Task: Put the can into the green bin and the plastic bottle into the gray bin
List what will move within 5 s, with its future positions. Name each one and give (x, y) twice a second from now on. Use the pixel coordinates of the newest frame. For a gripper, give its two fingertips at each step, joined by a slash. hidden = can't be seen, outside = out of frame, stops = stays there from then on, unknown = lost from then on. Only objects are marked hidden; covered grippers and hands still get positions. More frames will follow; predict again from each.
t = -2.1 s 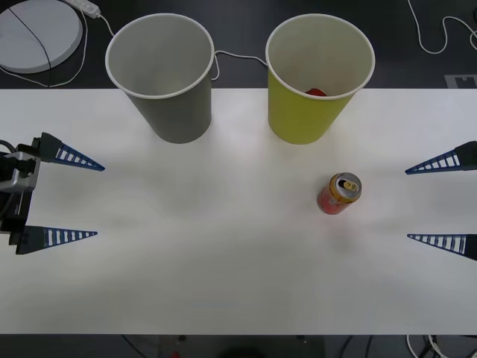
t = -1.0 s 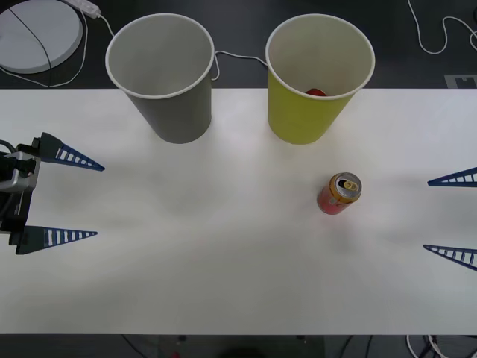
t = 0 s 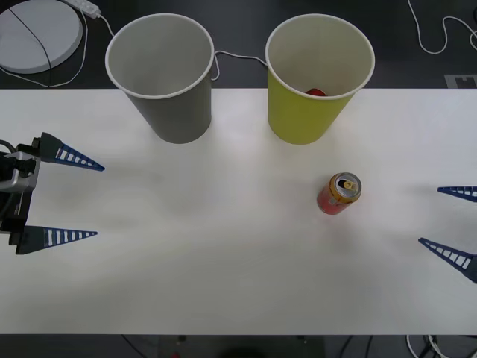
orange and red soda can: (339, 193) (339, 193) (339, 193) (339, 193) (339, 193) (338, 193) (338, 192) (350, 193) (369, 194) (397, 190) (423, 177)
robot's right gripper: (422, 240)/(439, 192) (399, 238)/(420, 196) (368, 231)/(392, 193) (341, 223)/(365, 187) (320, 212)/(344, 178) (313, 207)/(335, 175) (320, 196)/(326, 187) (328, 196)/(333, 187) (349, 200)/(353, 190) (377, 199)/(381, 188) (403, 189)/(407, 177)

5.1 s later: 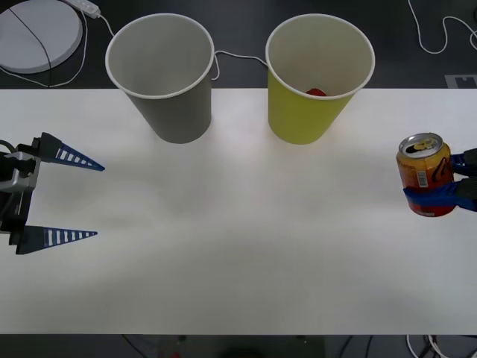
orange and red soda can: (426, 175) (444, 134) (432, 81) (388, 43) (346, 31) (331, 32) (294, 80) hidden hidden hidden hidden
robot's right gripper: (406, 186)/(410, 174) (424, 149)/(429, 139) (408, 98)/(414, 89) (369, 62)/(376, 55) (329, 49)/(337, 42) (319, 48)/(332, 34) (331, 56)/(357, 22) (375, 68)/(390, 28) (407, 105)/(410, 53) (426, 158)/(420, 100) (435, 197)/(427, 138)

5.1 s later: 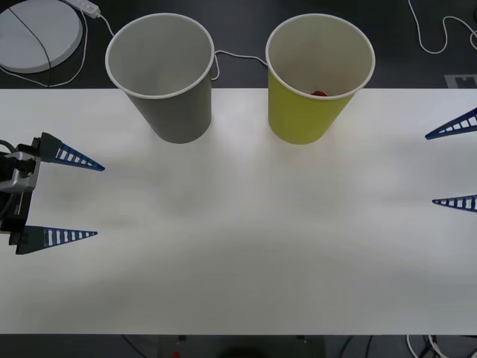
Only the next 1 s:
robot's right gripper: (436, 200)/(428, 141) (431, 232)/(424, 172) (421, 235)/(416, 176)

